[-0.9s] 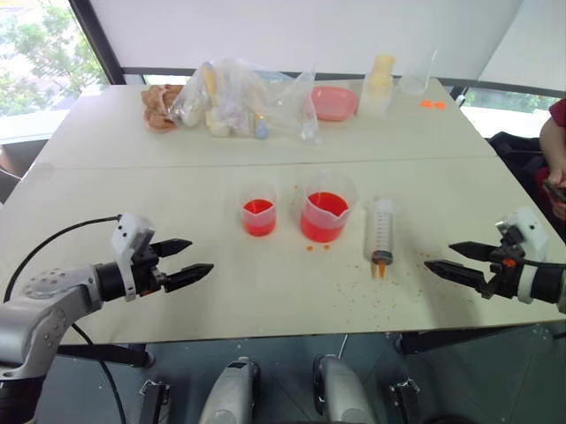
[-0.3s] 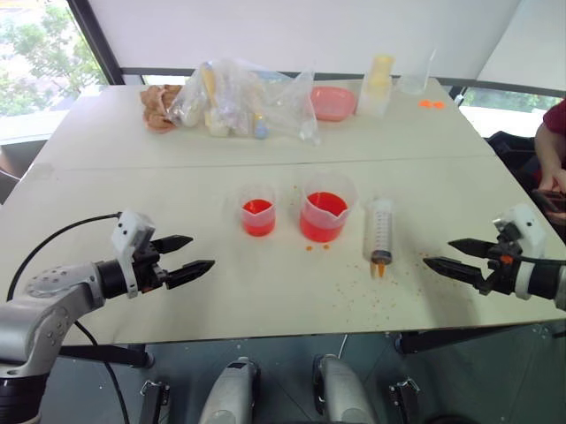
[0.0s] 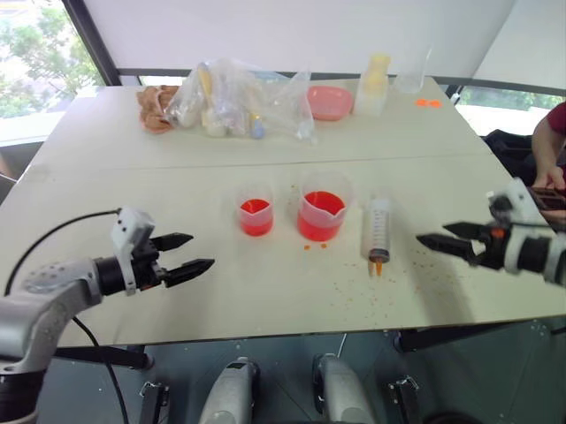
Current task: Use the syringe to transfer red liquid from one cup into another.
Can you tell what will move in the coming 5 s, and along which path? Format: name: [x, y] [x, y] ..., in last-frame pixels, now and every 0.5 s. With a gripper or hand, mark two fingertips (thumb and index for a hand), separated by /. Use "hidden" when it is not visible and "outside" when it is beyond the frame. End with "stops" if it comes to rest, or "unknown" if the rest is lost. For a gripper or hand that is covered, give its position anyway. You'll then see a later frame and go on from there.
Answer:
clear syringe with orange tip: [381, 233] [381, 233] [385, 233] [420, 158] [363, 133] [330, 142] [325, 157] [325, 165] [328, 163] [323, 159] [299, 151]
left gripper: [194, 237]/[215, 261] [210, 182]/[221, 225] [225, 195]/[237, 236] [214, 173]/[230, 209] [239, 115]/[257, 150] [288, 73]/[306, 114] [311, 66]/[324, 112] [331, 87]/[338, 114] [338, 99]/[340, 109] [329, 78]/[335, 102] [283, 80]/[299, 116]
right gripper: [442, 226]/[416, 237] [378, 200]/[369, 207] [375, 219]/[367, 224] [409, 142]/[400, 146] [365, 121]/[344, 129] [338, 132]/[311, 142] [333, 145]/[307, 156] [334, 152]/[308, 162] [336, 155]/[310, 163] [330, 156]/[305, 165] [306, 148]/[281, 159]

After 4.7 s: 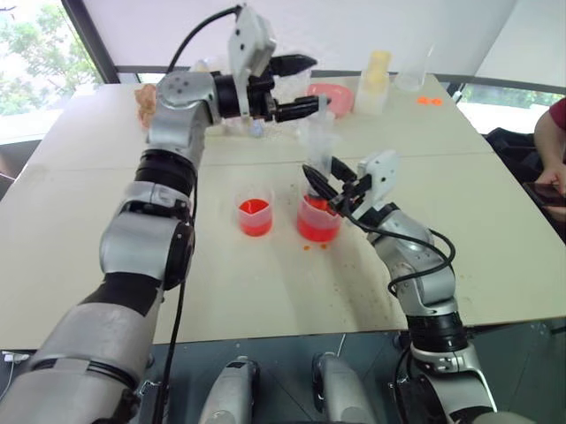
clear syringe with orange tip: [320, 158] [284, 146] [249, 133] [238, 149] [236, 155] [242, 151] [234, 151] [237, 163] [244, 135] [285, 96] [435, 124]
left gripper: [317, 61]/[330, 101] [260, 93]/[278, 126] [203, 126]/[227, 152] [197, 104]/[220, 132] [207, 64]/[226, 98] [233, 84]/[235, 89] [226, 88]/[228, 94] [226, 113]/[228, 118] [221, 104]/[230, 118] [204, 129]/[220, 152] [264, 204]/[275, 238]
right gripper: [327, 155]/[302, 165] [292, 144]/[267, 155] [257, 132]/[231, 145] [245, 145]/[220, 160] [245, 149]/[221, 164] [250, 147]/[227, 160] [242, 146]/[219, 159] [243, 150]/[220, 165] [252, 126]/[225, 139] [296, 84]/[265, 92] [435, 99]/[420, 104]
human hand on the left: [561, 188]/[539, 190] [559, 188]/[536, 188] [558, 187]/[533, 187] [556, 185]/[531, 185] [554, 182]/[528, 184] [547, 179]/[529, 185] [557, 183]/[534, 189] [553, 181]/[528, 186] [554, 182]/[528, 185] [555, 183]/[529, 185] outside
human hand on the right: outside outside [541, 206]/[548, 214] [538, 205]/[546, 213] [536, 204]/[544, 212] [555, 195]/[536, 207] [553, 204]/[542, 214] [555, 198]/[535, 208] [533, 204]/[542, 213] [534, 203]/[543, 212] outside

